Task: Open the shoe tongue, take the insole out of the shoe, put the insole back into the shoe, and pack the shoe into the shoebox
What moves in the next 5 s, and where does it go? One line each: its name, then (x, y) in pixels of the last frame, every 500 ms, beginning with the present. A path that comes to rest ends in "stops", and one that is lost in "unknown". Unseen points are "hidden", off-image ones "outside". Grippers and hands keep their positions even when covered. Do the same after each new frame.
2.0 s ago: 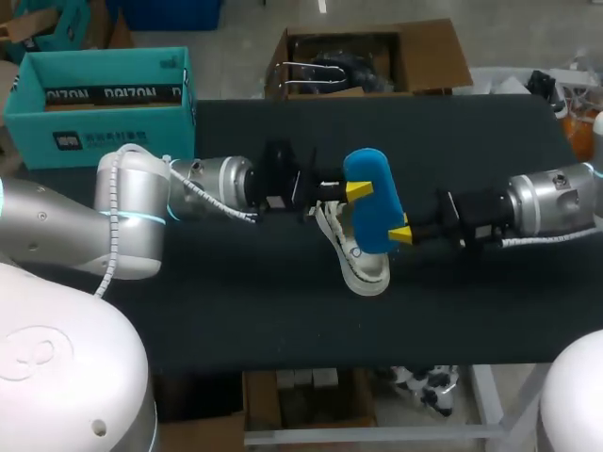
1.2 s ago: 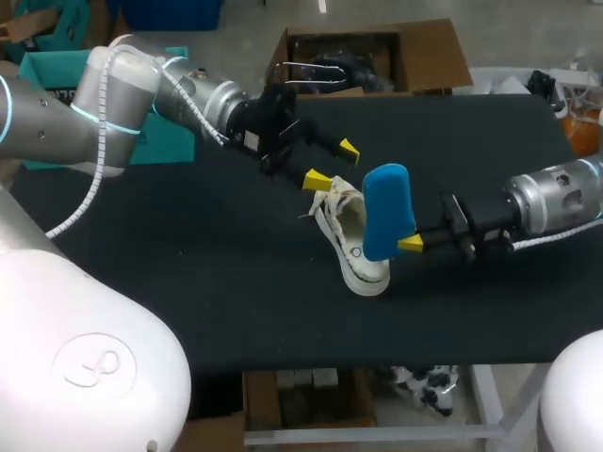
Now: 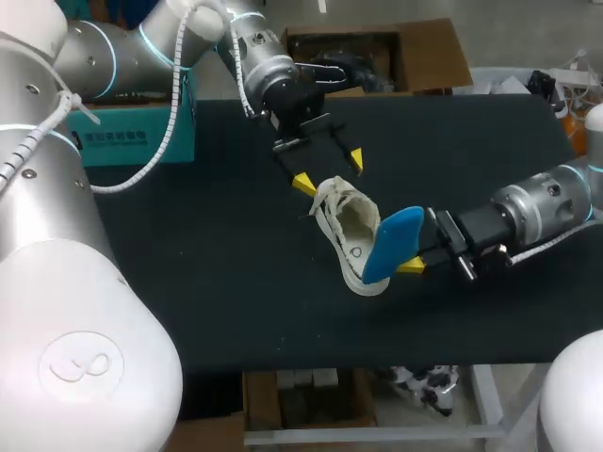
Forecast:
blue-soled insole: (394, 245) (399, 246) (399, 246) (396, 244) (392, 249) (392, 237) (389, 237) (386, 237) (383, 236) (373, 245) (372, 240)
robot's left gripper: (335, 173) (333, 178) (334, 178) (340, 171) (332, 196) (334, 204) (343, 239) (356, 240) (360, 242) (355, 239) (351, 234)
robot's right gripper: (404, 266) (407, 267) (406, 267) (403, 264) (401, 264) (405, 254) (401, 254) stops

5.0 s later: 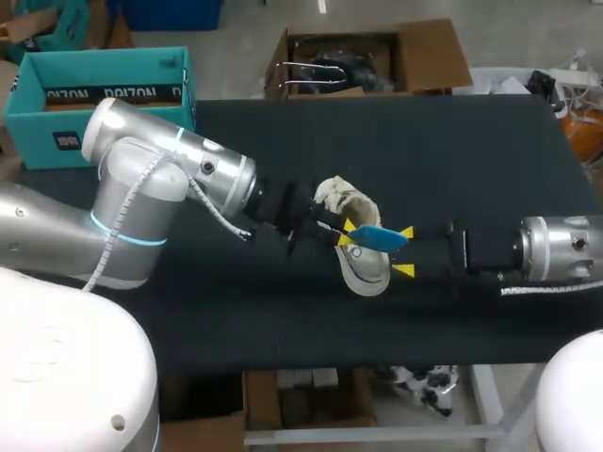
blue-soled insole: (372, 240) (371, 241) (367, 244) (362, 246) (360, 248) (361, 250) (362, 250) stops
robot's right gripper: (399, 255) (390, 247) (383, 250) (378, 252) (376, 253) (375, 254) (373, 258) (376, 255) stops

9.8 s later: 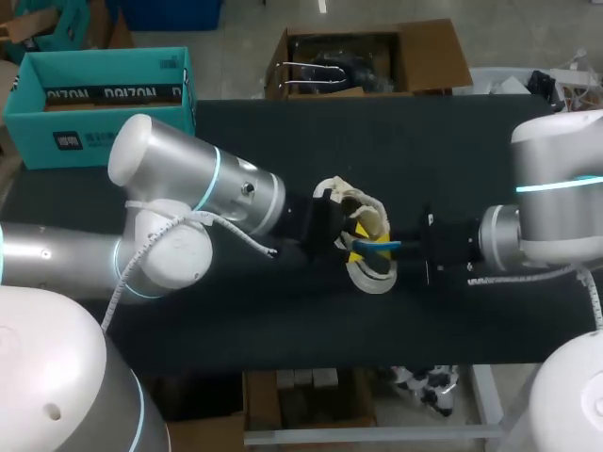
robot's left gripper: (357, 243) (358, 244) (357, 245) (358, 245) (351, 246) (355, 243) (357, 241) (357, 245) (356, 246) (352, 237) (333, 224)
robot's right gripper: (384, 249) (384, 250) (383, 252) (390, 256) (387, 253) (387, 252) (383, 249) (385, 254) (387, 255) (389, 260) (389, 268)

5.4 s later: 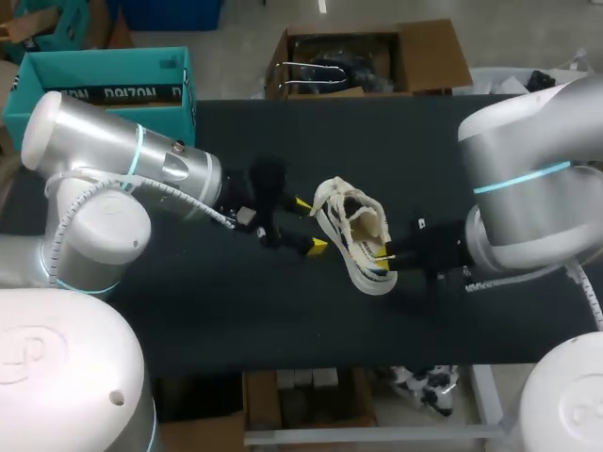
blue-soled insole: (360, 241) (359, 240) (358, 239) (358, 239) (358, 239) (358, 239) (358, 239) (358, 239) (360, 237) (361, 236) (356, 228)
robot's left gripper: (310, 225) (289, 231) (278, 227) (282, 220) (276, 224) (297, 232) (319, 243) (330, 229) (338, 225) (347, 220) (345, 206)
robot's right gripper: (383, 262) (375, 258) (371, 269) (387, 260) (412, 248) (431, 238) (449, 235) (463, 236) (472, 236) (481, 241) (479, 232)

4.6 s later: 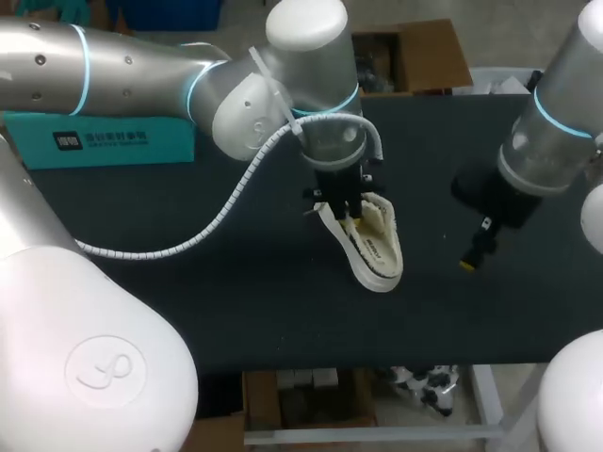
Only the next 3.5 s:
blue-soled insole: (361, 235) (354, 226) (340, 215) (318, 187) (257, 117) (151, 36) (89, 51) (95, 89)
cream and black sneaker: (360, 233) (354, 223) (341, 213) (320, 185) (261, 114) (154, 33) (92, 49) (98, 87)
robot's left gripper: (349, 218) (341, 204) (327, 194) (319, 184) (243, 86) (135, 8) (71, 20) (81, 63)
robot's right gripper: (480, 242) (481, 228) (489, 206) (497, 211) stops

